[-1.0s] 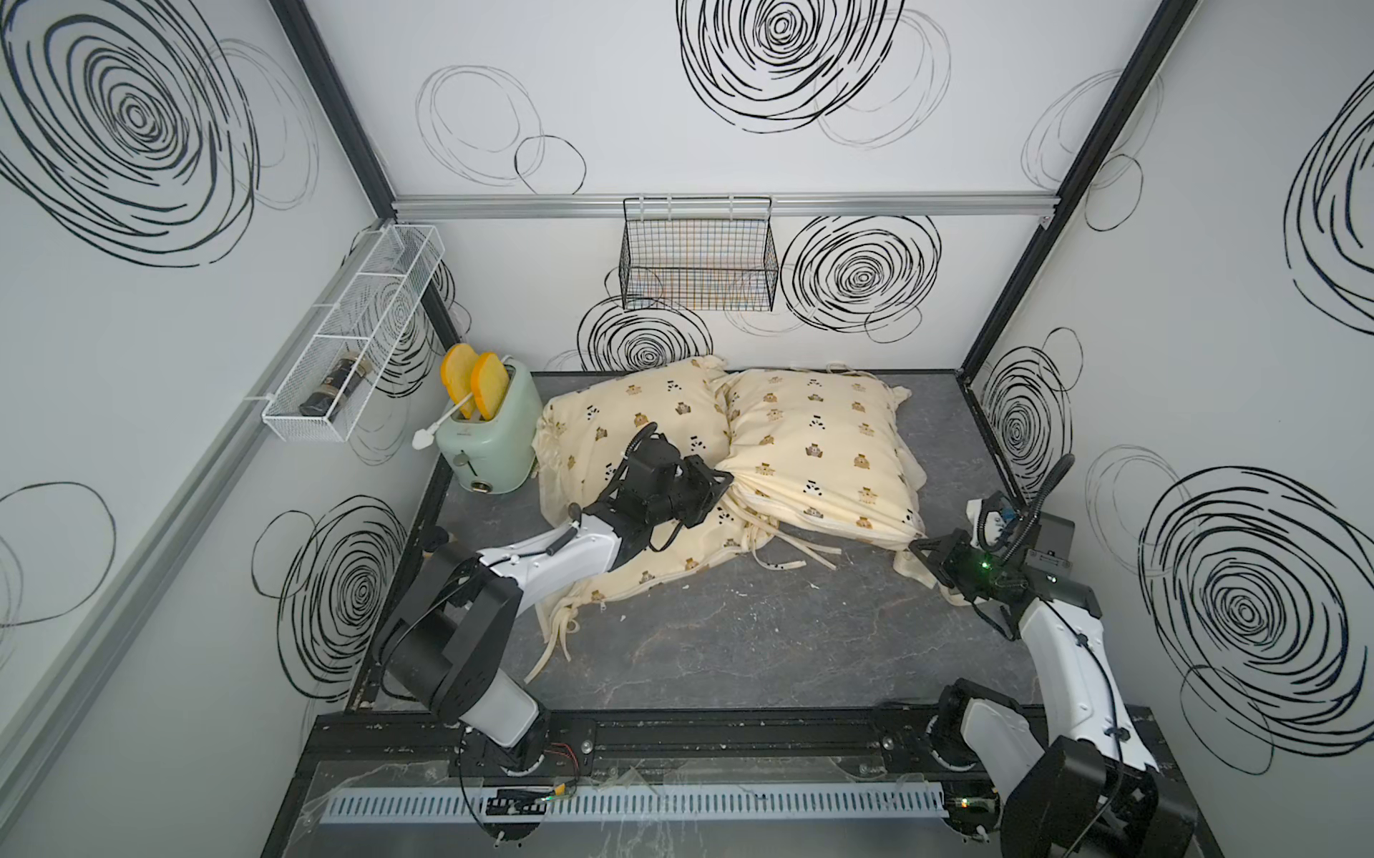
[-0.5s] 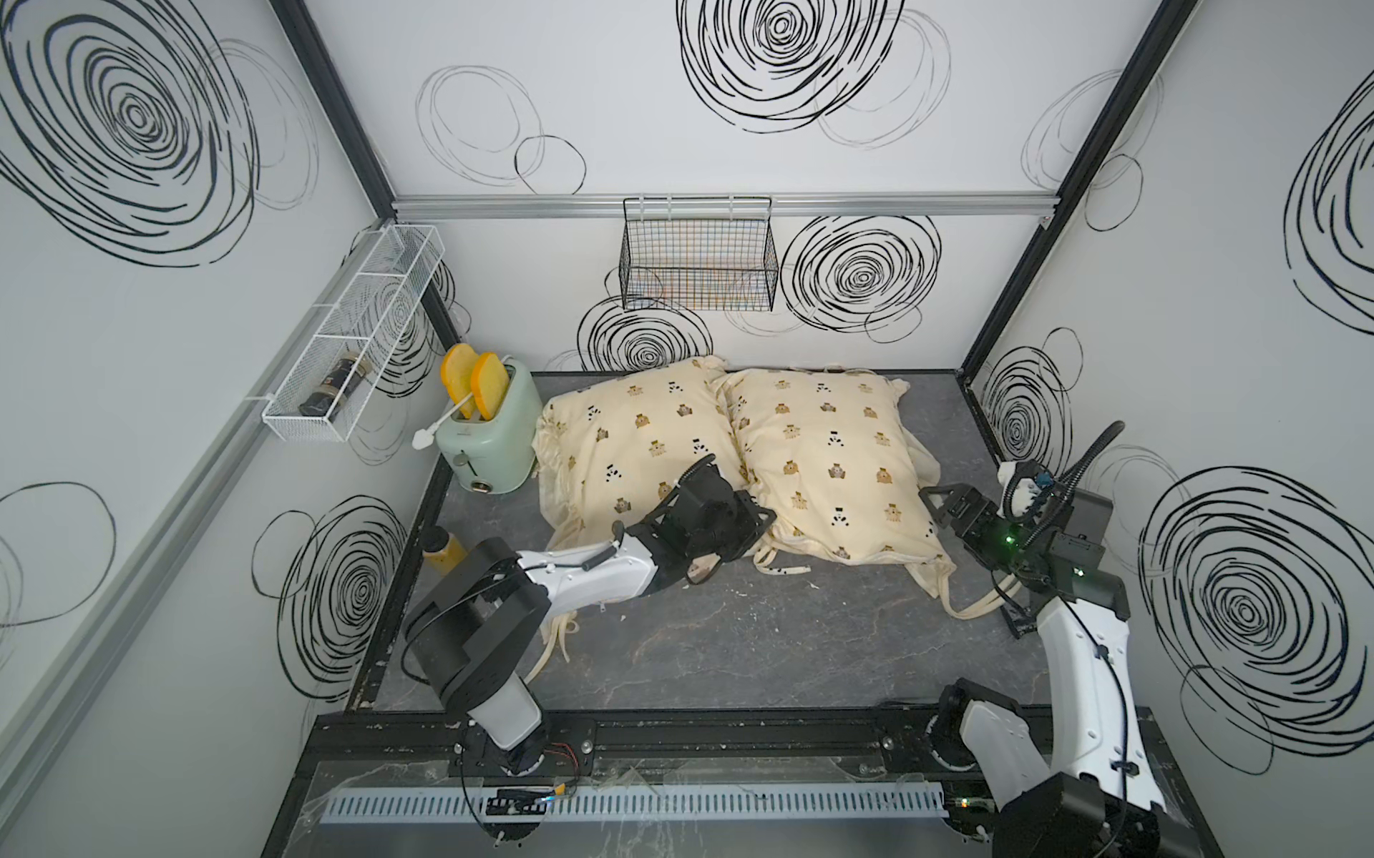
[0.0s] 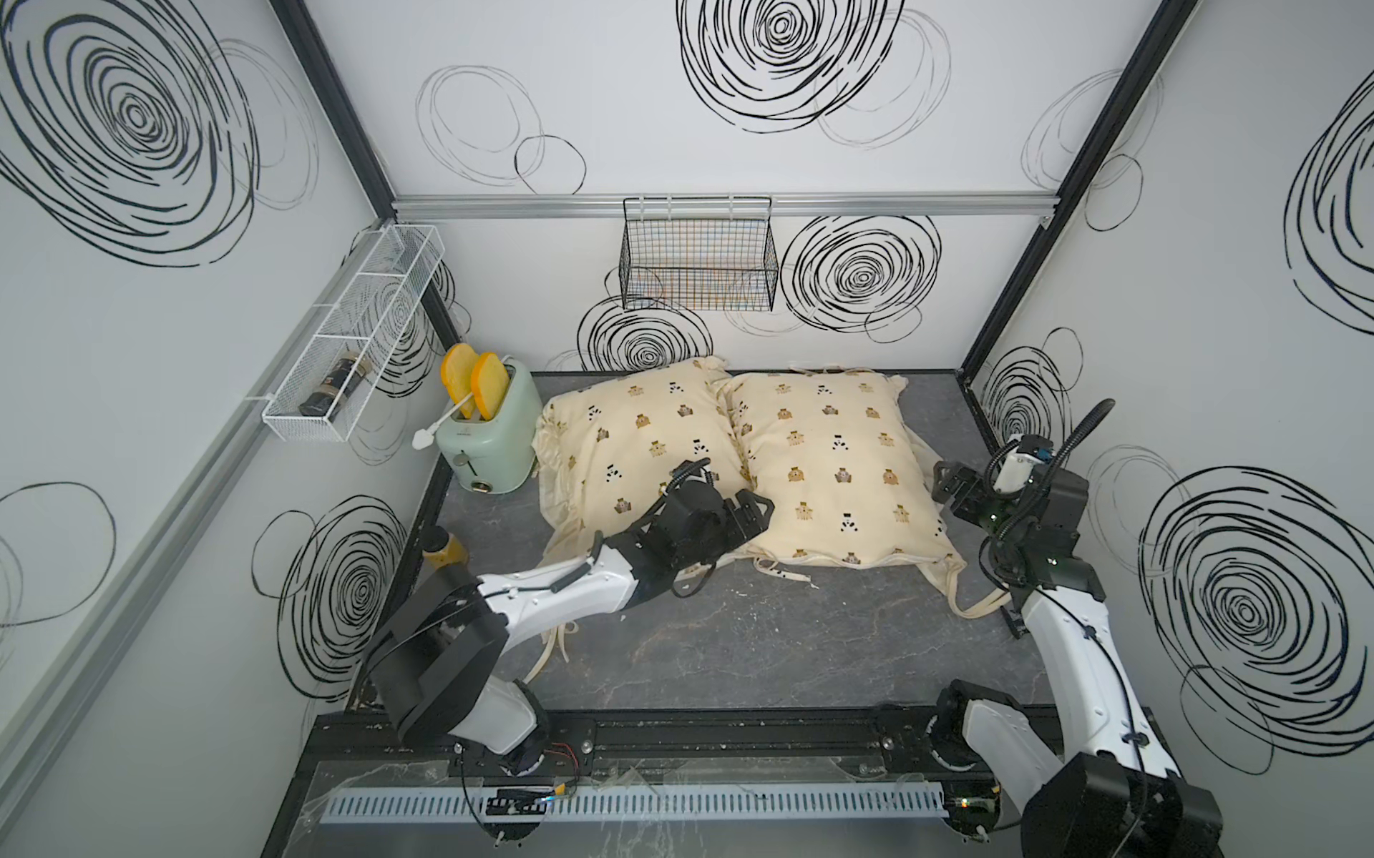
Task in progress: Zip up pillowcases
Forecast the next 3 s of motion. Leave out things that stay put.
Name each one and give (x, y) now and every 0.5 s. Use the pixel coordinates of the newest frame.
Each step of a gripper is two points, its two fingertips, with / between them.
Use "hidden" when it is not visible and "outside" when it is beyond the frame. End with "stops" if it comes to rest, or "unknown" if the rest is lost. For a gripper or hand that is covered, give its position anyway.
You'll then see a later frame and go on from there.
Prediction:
robot's left gripper: (736, 527)/(772, 505) (563, 458)/(614, 441) (481, 505)/(534, 481) (487, 502)/(540, 483) (517, 496)/(569, 486) stops
robot's right gripper: (938, 465)/(987, 487) (933, 491)/(985, 513) (902, 487)/(957, 500) stops

